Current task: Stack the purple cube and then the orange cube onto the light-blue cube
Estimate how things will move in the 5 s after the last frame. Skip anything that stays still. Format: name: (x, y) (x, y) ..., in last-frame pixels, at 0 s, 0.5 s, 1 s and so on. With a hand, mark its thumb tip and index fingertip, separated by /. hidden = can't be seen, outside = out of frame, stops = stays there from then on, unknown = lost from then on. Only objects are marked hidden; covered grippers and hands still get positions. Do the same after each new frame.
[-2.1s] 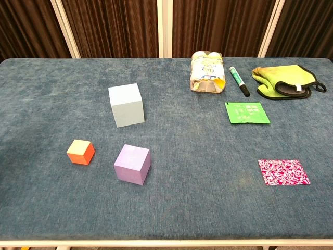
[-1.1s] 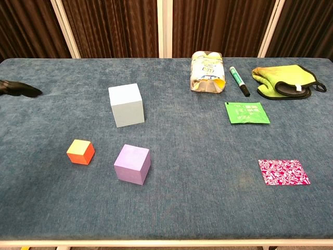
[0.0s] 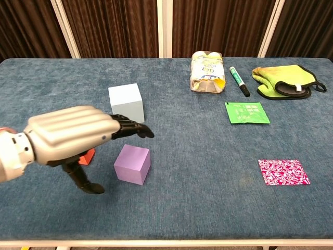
purple cube: (133, 164) (133, 164) (133, 164) (133, 164) (129, 157) (114, 117) (114, 83) (127, 82) (127, 81) (125, 83) (122, 84)
five-fingered robot hand: (103, 191)/(153, 136) (116, 186)/(160, 141) (118, 179)/(157, 141) (124, 175)/(157, 142) (124, 166)/(151, 138) (109, 127)/(135, 97) (111, 90)/(133, 63) (126, 86)/(143, 64) (127, 84)/(141, 63) (125, 86)/(139, 65) (120, 90)/(137, 65)

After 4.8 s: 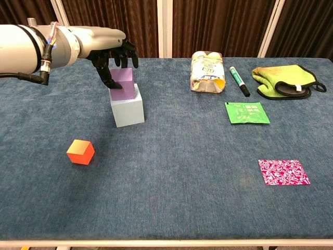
orange cube: (81, 152) (81, 152) (81, 152) (81, 152) (81, 152) (81, 152) (81, 152) (81, 152) (82, 152) (56, 123) (49, 59)
five-fingered robot hand: (121, 87)/(136, 67) (117, 95)/(137, 61) (65, 94)/(87, 62) (31, 116)/(56, 86) (41, 159)/(67, 132) (53, 160)/(79, 133) (65, 162)/(90, 136) (70, 162)/(92, 138) (76, 161)/(92, 140) (49, 131)/(65, 110) (44, 67)/(54, 43)

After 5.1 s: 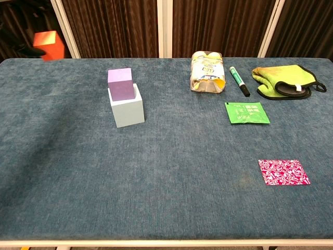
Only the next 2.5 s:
orange cube: (49, 45) (94, 56) (111, 63) (114, 65) (116, 66) (116, 67)
five-fingered robot hand: (45, 53)/(53, 28) (91, 63)/(101, 42) (108, 68)/(116, 49) (112, 70)/(120, 51) (114, 73)/(123, 53) (114, 78)/(124, 58)

